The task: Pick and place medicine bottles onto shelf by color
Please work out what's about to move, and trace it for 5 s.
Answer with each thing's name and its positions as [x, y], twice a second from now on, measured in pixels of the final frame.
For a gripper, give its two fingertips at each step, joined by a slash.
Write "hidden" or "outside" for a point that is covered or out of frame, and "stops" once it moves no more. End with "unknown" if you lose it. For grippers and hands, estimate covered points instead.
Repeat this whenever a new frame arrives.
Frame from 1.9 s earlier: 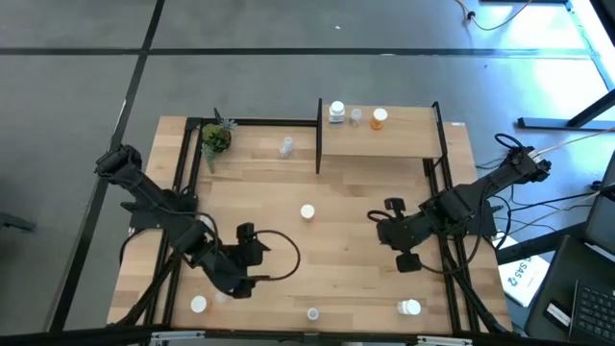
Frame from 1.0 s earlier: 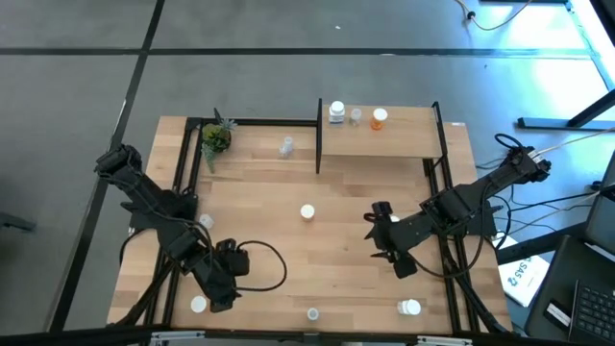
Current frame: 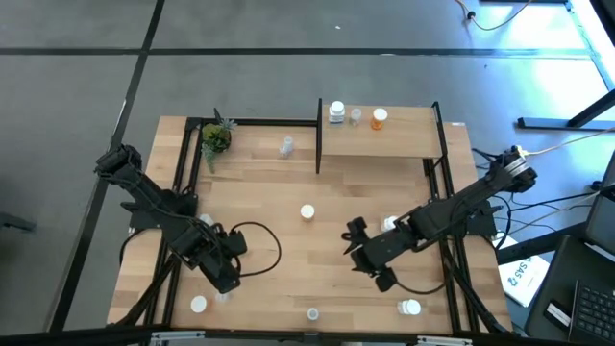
robot's right gripper: [352, 270]/[345, 255] [340, 293]/[330, 279] [327, 311]/[315, 298] [322, 315]/[310, 304] [321, 315]/[309, 305] [322, 317]/[309, 307] stops

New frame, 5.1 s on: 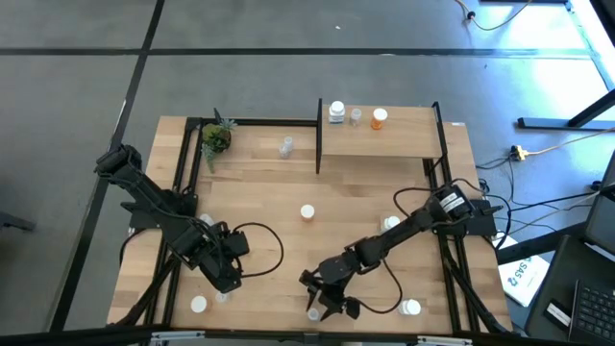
small translucent white bottle: [313, 313] [313, 314] [313, 314] [312, 314] [312, 312] [317, 291] [333, 254] [351, 213] [376, 172] hidden hidden
robot's left gripper: [237, 250]/[243, 271] [237, 250]/[243, 271] [237, 250]/[243, 271] [237, 250]/[243, 271] [237, 250]/[243, 271] [240, 248]/[244, 270] [246, 239]/[252, 261] [262, 214]/[270, 236] [279, 183]/[289, 204] [277, 166]/[289, 185] [276, 157]/[287, 176]
robot's right gripper: [321, 321]/[308, 312] [319, 322]/[306, 313] [317, 320]/[308, 314] [315, 319]/[306, 313] [314, 318]/[305, 312] [320, 295]/[312, 287] [334, 257]/[329, 246] [352, 219]/[349, 208] [372, 175]/[374, 165] [403, 130]/[412, 123] [417, 117]/[428, 116]

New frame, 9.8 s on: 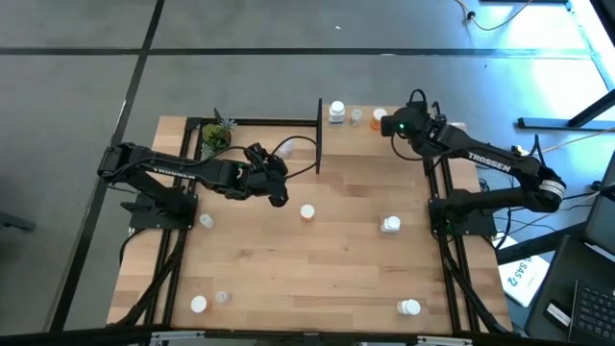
robot's left gripper: [277, 157]/[287, 176] [277, 157]/[287, 176] [277, 157]/[287, 176] [277, 157]/[287, 176] [277, 157]/[287, 176] [277, 157]/[287, 176] [277, 157]/[287, 176] [277, 157]/[287, 176] [256, 174]/[266, 193] [216, 201]/[232, 216] [204, 207]/[221, 221]
robot's right gripper: [403, 113]/[412, 113] [399, 113]/[408, 113] [400, 114]/[410, 114] [399, 113]/[412, 112] [402, 108]/[416, 108] [383, 122]/[395, 113] [359, 191]/[358, 175] [350, 203]/[348, 187] stops

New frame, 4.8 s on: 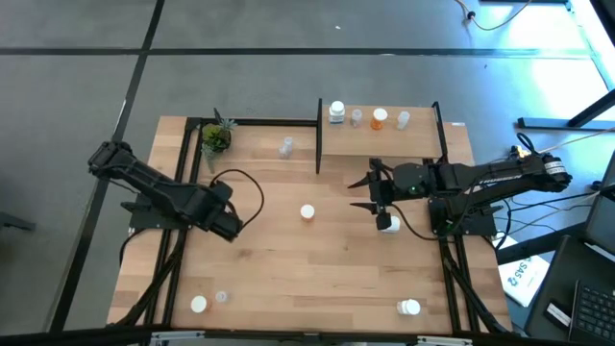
robot's left gripper: [208, 204]/[225, 217] [202, 212]/[217, 227] [200, 212]/[214, 226] [200, 213]/[215, 226] [201, 212]/[216, 225] [202, 215]/[216, 228] [202, 218]/[214, 228] [207, 220]/[214, 226] [226, 218]/[232, 224] [260, 198]/[264, 206] [299, 204]/[301, 213]
robot's right gripper: [350, 204]/[348, 189] [350, 204]/[348, 189] [350, 204]/[348, 189] [350, 204]/[348, 189] [350, 204]/[348, 189] [350, 204]/[348, 189] [350, 204]/[349, 189] [350, 204]/[349, 189] [350, 204]/[349, 189] [355, 197]/[354, 181] [368, 187]/[369, 171]

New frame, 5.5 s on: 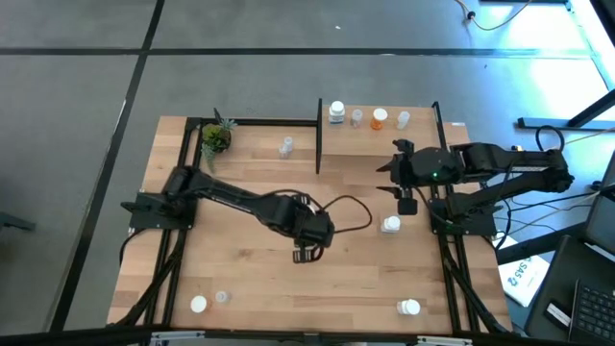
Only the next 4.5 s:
robot's left gripper: [310, 226]/[311, 235] [311, 243]/[311, 252] [307, 244]/[308, 253] [308, 245]/[309, 254] [310, 245]/[311, 254] [309, 247]/[311, 256] [309, 246]/[310, 258] [309, 242]/[311, 259] [307, 229]/[310, 248] [287, 215]/[292, 234]

